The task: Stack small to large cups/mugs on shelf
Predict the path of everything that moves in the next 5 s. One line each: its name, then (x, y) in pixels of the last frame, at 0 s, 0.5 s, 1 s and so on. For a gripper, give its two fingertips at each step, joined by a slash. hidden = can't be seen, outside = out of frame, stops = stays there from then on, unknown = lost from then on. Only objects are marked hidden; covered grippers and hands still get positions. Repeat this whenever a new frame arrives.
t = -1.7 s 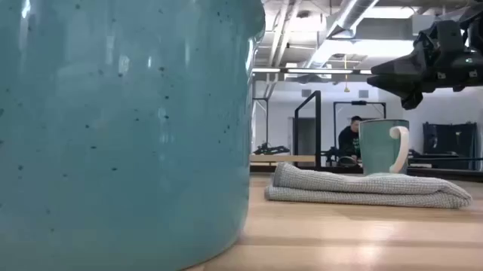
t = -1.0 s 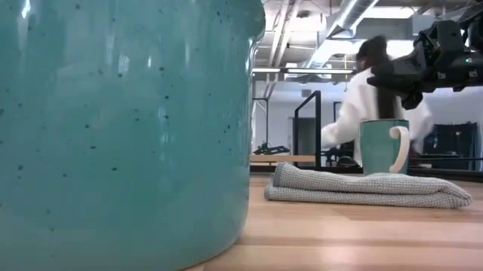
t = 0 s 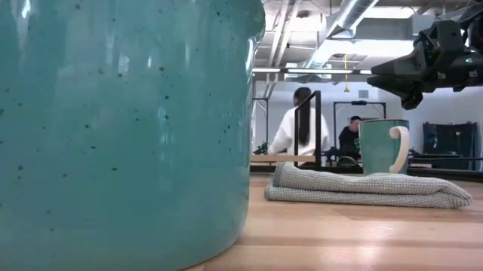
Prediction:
robot's left gripper: (132, 79)/(134, 76) (132, 79)/(134, 76) (132, 79)/(134, 76) (133, 79)/(135, 74) (134, 75)/(135, 70) (134, 75)/(135, 70) (134, 75)/(135, 70) (134, 75)/(135, 70) (134, 75)/(135, 71) (133, 51)/(133, 45) (131, 40)/(131, 34)
robot's right gripper: (372, 71)/(368, 81) (372, 71)/(368, 81) (372, 71)/(368, 81) (372, 71)/(368, 81) (369, 75)/(368, 84) (379, 27)/(377, 42) outside/(372, 5) outside outside outside outside

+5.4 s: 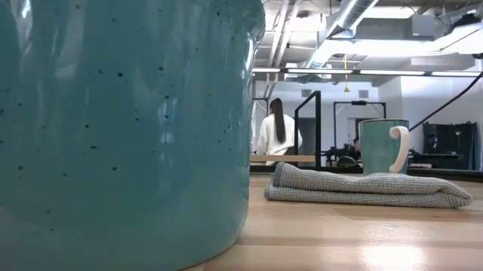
robot's left gripper: (131, 40)/(131, 34) (131, 41)/(131, 34) (133, 48)/(133, 42) (135, 56)/(134, 50) (135, 57)/(134, 51) (135, 63)/(134, 57) (135, 65)/(134, 59) stops
robot's right gripper: outside outside (353, 26)/(360, 42) (385, 74)/(401, 79) (400, 96)/(414, 93) (392, 89)/(404, 93) (400, 112)/(411, 114) (398, 116)/(410, 117) (392, 115)/(414, 118) (389, 117)/(413, 119) (388, 128)/(412, 127)

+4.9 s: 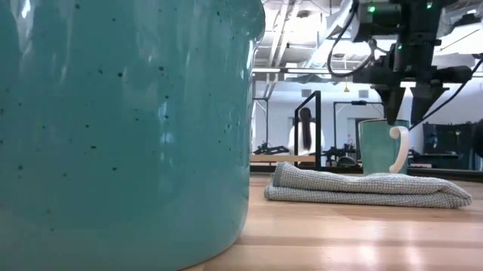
teal mug with white handle: (384, 151) (384, 151) (384, 151) (383, 151) (383, 151) (377, 150) (377, 150) (372, 140) (368, 118) (366, 104) (365, 91)
robot's right gripper: (389, 125)/(413, 125) (387, 137)/(410, 135) (382, 139)/(406, 137) (383, 140)/(407, 138) (386, 139)/(401, 139) (390, 139)/(398, 139) (392, 139)/(398, 139) (387, 127)/(393, 127) (383, 103)/(389, 103) (382, 79)/(387, 79) (386, 67)/(392, 69)

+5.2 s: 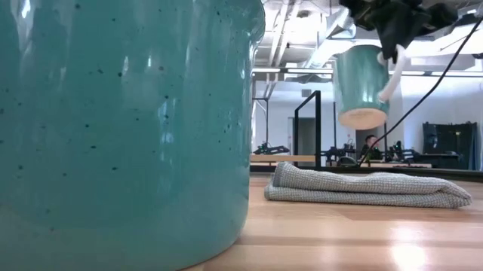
teal mug with white handle: (365, 87) (318, 64) (286, 81) (253, 98) (269, 124) (276, 123) (278, 123) (276, 125) stops
robot's right gripper: (387, 60)/(393, 62) (350, 40)/(354, 45) (279, 72)/(284, 77) (271, 86)/(276, 88) (282, 110)/(287, 111) (286, 110)/(291, 110) (287, 110)/(292, 110) (287, 110)/(292, 110) (280, 120)/(286, 120) stops

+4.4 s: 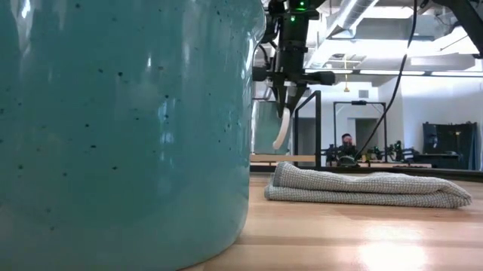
robot's right gripper: (281, 118)/(286, 118) (283, 118)/(289, 118) (284, 118)/(290, 118) (275, 118)/(286, 119) (272, 117)/(290, 119) (269, 117)/(291, 119) (280, 118)/(303, 120) (250, 54)/(269, 70) outside/(239, 0) outside outside

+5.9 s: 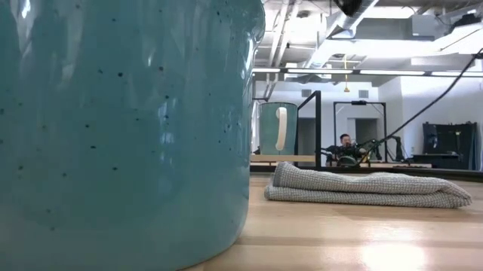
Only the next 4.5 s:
robot's left gripper: (135, 70)/(134, 64) (135, 72)/(135, 66) (135, 73)/(135, 67) (135, 73)/(135, 67) (135, 73)/(135, 67) (134, 52)/(133, 46) (132, 44)/(132, 36) (133, 44)/(130, 28) (133, 49)/(130, 28) (133, 51)/(131, 32)
robot's right gripper: outside (330, 25)/(330, 39) (343, 56)/(345, 70) (351, 61)/(351, 75) (354, 70)/(355, 83) (355, 76)/(356, 89) (355, 76)/(356, 89) (354, 78)/(357, 91) stops

